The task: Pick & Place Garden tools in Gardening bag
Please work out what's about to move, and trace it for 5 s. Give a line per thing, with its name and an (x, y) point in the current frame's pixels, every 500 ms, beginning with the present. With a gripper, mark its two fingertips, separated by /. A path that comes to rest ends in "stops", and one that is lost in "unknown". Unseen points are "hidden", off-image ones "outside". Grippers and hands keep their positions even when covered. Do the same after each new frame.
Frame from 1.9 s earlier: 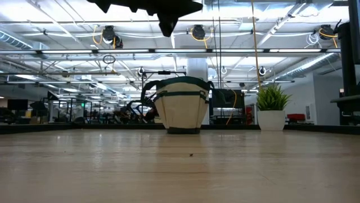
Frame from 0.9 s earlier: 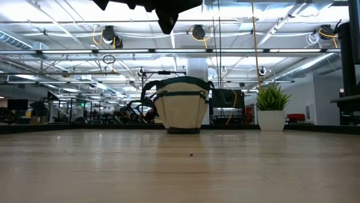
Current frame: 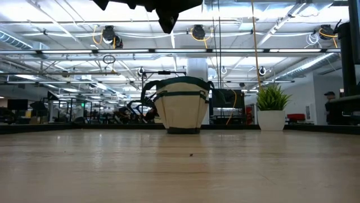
robot's left gripper: (199, 0)/outside outside outside outside outside outside outside outside outside outside outside
robot's right gripper: outside outside outside outside outside outside outside outside outside outside (204, 7)/(204, 10)

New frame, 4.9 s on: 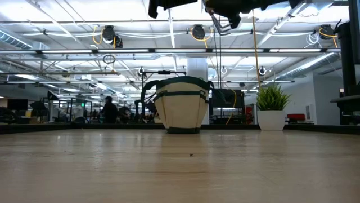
wooden-handled hand rake: (214, 15) (210, 17) (209, 17) (205, 19) (202, 20) (201, 17) (198, 19) (194, 22) (190, 26) (176, 21) (172, 20)
robot's left gripper: outside (196, 5)/outside (195, 5)/outside (196, 5)/outside outside (197, 5)/outside outside (198, 6)/(201, 2) (192, 11)/(195, 7) (176, 4)/(178, 0) (175, 6)/(177, 3)
robot's right gripper: (207, 6)/(206, 9) (202, 11)/(202, 14) (202, 11)/(202, 14) (201, 13)/(201, 16) (197, 17)/(197, 20) (196, 11)/(195, 14) (196, 11)/(195, 14) (198, 8)/(196, 19) (226, 11)/(222, 24) (254, 13)/(250, 22) (267, 13)/(267, 13)

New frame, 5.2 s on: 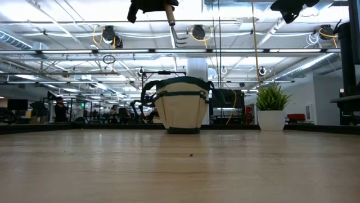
wooden-handled hand rake: (172, 20) (172, 20) (173, 19) (172, 24) (166, 32) (158, 35) (154, 33) (158, 35) (175, 43) (176, 52) (175, 64)
robot's left gripper: (175, 7)/(177, 4) (175, 7)/(177, 3) (176, 6)/(178, 2) (174, 11)/(177, 8) (170, 22)/(173, 20) (164, 24)/(166, 23) (155, 34)/(157, 34) (167, 16)/(169, 17) (186, 31)/(188, 31) (185, 44)/(186, 43) (184, 58)/(186, 58)
robot's right gripper: (273, 9)/(272, 10) (281, 16)/(280, 16) (290, 24)/(290, 25) (292, 23)/(292, 24) (282, 37)/(282, 38) (280, 42)/(280, 42) stops

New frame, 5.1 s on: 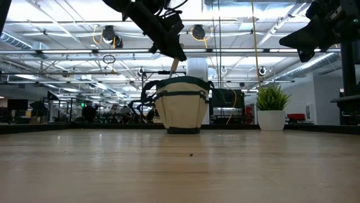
robot's left gripper: (184, 59)/(186, 59) (181, 74)/(183, 74) (179, 81)/(181, 81) (178, 84)/(180, 83) (177, 77)/(183, 75) (166, 44)/(171, 41) (151, 27)/(155, 20) (149, 13)/(150, 4) (150, 8)/outside (153, 13)/(154, 2) (136, 9)/outside

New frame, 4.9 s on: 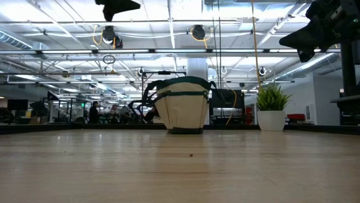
robot's left gripper: (142, 7)/outside (124, 17)/(123, 6) (118, 16)/(115, 5) (114, 24)/(110, 12) (96, 23)/(90, 12) (92, 25)/(85, 14) (93, 31)/(86, 21) (84, 35)/(76, 25) (90, 45)/(82, 36) (91, 48)/(84, 39) (91, 48)/(84, 40)
robot's right gripper: (280, 43)/(280, 44) (280, 43)/(280, 44) (280, 43)/(280, 44) (281, 44)/(280, 44) (281, 44)/(280, 45) (281, 44)/(281, 44) (275, 59)/(275, 59) (280, 56)/(280, 56) (277, 55)/(277, 55) (277, 55)/(277, 55) (274, 62)/(273, 63)

